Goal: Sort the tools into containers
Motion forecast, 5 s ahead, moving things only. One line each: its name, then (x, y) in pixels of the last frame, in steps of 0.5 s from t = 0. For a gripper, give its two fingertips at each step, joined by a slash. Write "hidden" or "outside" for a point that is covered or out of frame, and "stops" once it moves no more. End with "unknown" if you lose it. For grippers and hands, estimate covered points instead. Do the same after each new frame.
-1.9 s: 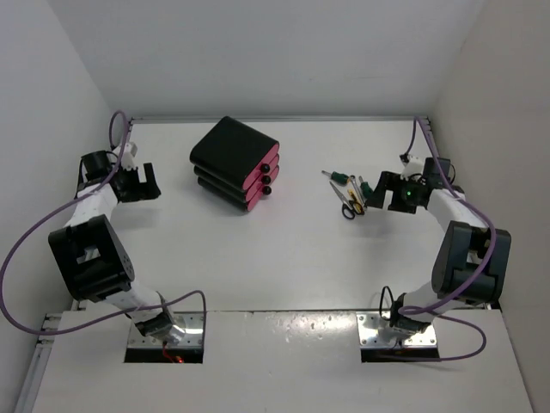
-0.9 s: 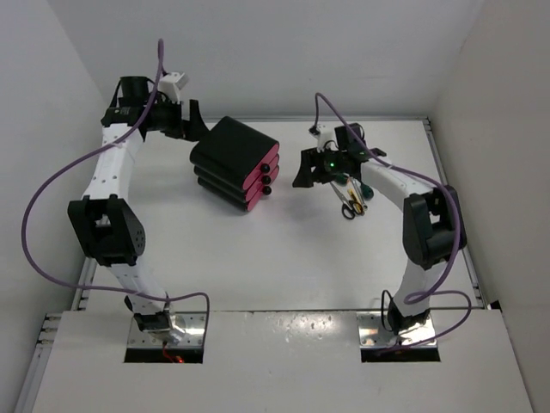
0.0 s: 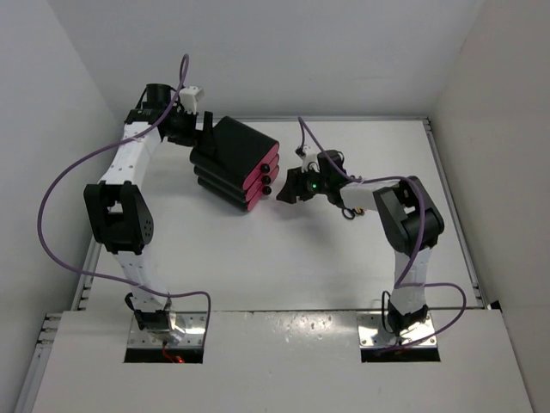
pink drawer with black knob: (248, 178) (248, 178) (248, 178) (249, 179) (257, 184) (271, 194) (273, 195) stops
robot's left gripper: (193, 141)/(216, 146) (193, 141)/(216, 146) (194, 141)/(217, 146) (196, 141)/(218, 146) (197, 141)/(219, 145) (199, 140)/(221, 144) (200, 140)/(222, 144) (202, 138)/(225, 143) stops
robot's right gripper: (278, 197)/(289, 193) (269, 197)/(276, 198) (266, 194)/(271, 199) (265, 189)/(267, 192) (276, 196)/(277, 199) (291, 204)/(293, 207) (292, 208)/(296, 213) (315, 188)/(323, 188) (353, 205)/(360, 202) (354, 215)/(361, 211) (351, 212)/(360, 207)

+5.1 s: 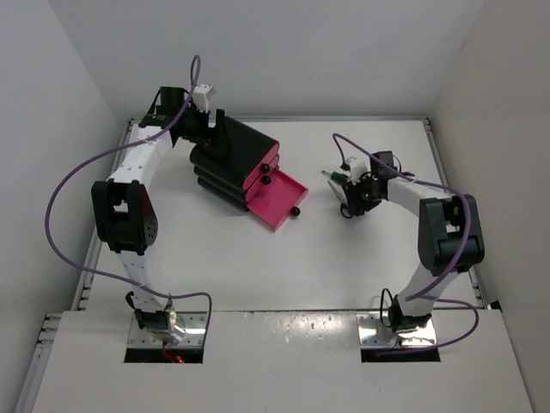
black-handled scissors: (345, 201) (344, 200) (342, 197) (337, 191) (298, 190) (285, 193) (275, 194) (274, 202) stops
robot's right gripper: (350, 212)/(358, 207) (346, 213)/(354, 207) (349, 207)/(353, 204) (347, 205)/(349, 203) (306, 199)/(308, 197) (289, 203)/(291, 202) (278, 199)/(284, 199) (296, 197)/(300, 197) (304, 219)/(312, 217) (299, 222)/(308, 222) (292, 218)/(297, 223)

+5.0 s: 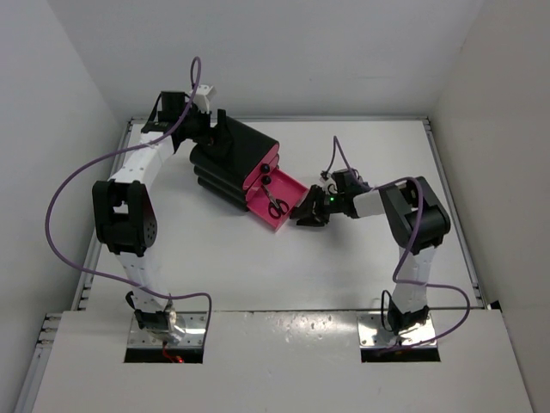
pink drawer with black knob: (275, 197) (268, 192) (257, 185) (248, 178) stops
pink drawer with black knob: (247, 168) (247, 168) (247, 168) (247, 168) (247, 168) (247, 168) (247, 168) (247, 168) (248, 168) (261, 177) (272, 184)
black-handled scissors: (274, 202) (268, 197) (256, 189) hidden hidden hidden hidden hidden hidden hidden hidden
robot's right gripper: (292, 218)/(297, 223) (287, 212)/(290, 216) (269, 204)/(272, 208) (259, 196)/(262, 202) (271, 202)/(275, 209) (275, 185)/(277, 192) (270, 174)/(271, 183) (266, 175)/(267, 183) (265, 178)/(266, 183) (282, 189)/(283, 193) (294, 198)/(295, 205)

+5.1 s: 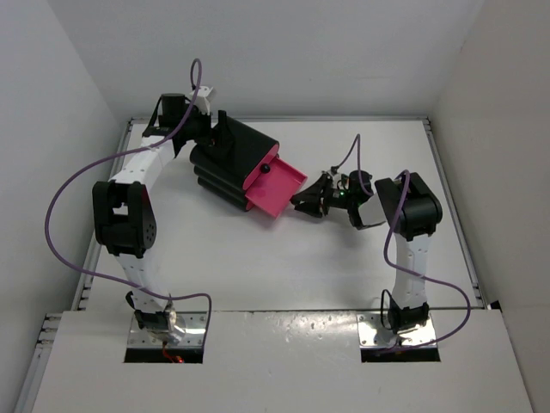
stubby green screwdriver: hidden (365, 188) (365, 188) (365, 188) (365, 188) (355, 186) (327, 181) (299, 177) (283, 175) (284, 180) (284, 182)
robot's right gripper: (293, 199)/(295, 207) (308, 191)/(312, 200) (348, 184)/(360, 185) (364, 186)/(376, 185) (365, 189)/(373, 188) (354, 177)/(361, 177) (307, 171)/(313, 171) (285, 172)/(291, 172) (283, 177)/(288, 177) (279, 175)/(289, 175) (330, 156)/(341, 154)

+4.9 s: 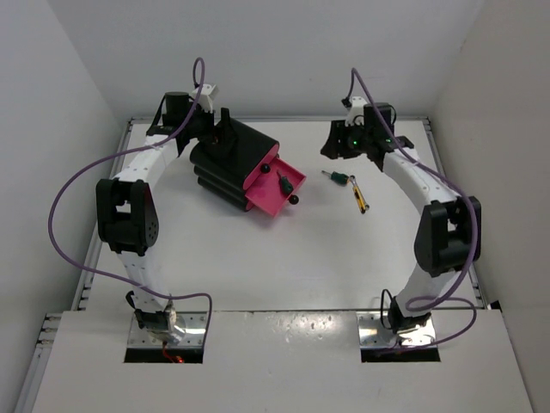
stubby green screwdriver: (337, 177) (337, 177) (337, 177) (334, 176) (296, 160) (279, 182) (270, 195) (269, 201) (272, 208) stops
robot's right gripper: (322, 152)/(333, 150) (337, 181)/(350, 173) (337, 179)/(349, 171) (339, 182)/(344, 178) (297, 171)/(303, 169) (280, 190)/(286, 191) (275, 200)/(281, 201) (265, 183)/(277, 183) (308, 191)/(319, 184) (306, 212)/(318, 209) (303, 221)/(305, 228)

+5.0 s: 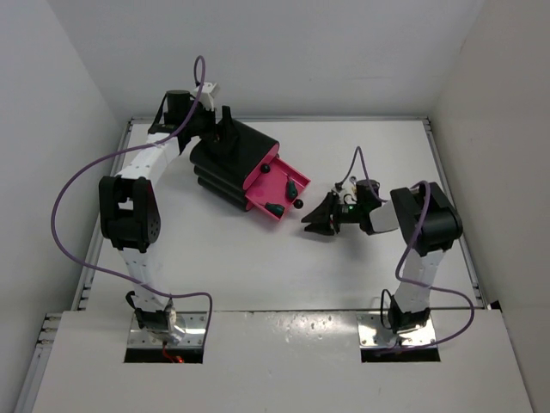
pink drawer with black knob: (278, 188) (278, 188) (278, 188) (278, 188) (270, 183) (258, 176) (248, 168) stops
stubby green screwdriver: (291, 187) (291, 187) (291, 187) (291, 187) (283, 180) (271, 172) hidden hidden hidden hidden hidden
stubby green screwdriver: (272, 208) (272, 208) (272, 208) (272, 208) (265, 200) (255, 192) hidden hidden hidden hidden hidden
robot's right gripper: (303, 221)/(305, 228) (305, 205)/(305, 212) (302, 200)/(302, 209) (298, 200)/(298, 205) (292, 194)/(293, 198) (281, 185)/(281, 189) (266, 178)/(267, 181) (268, 180)/(268, 188) (280, 164)/(285, 166) (275, 159)/(283, 154) (269, 177)/(276, 170)

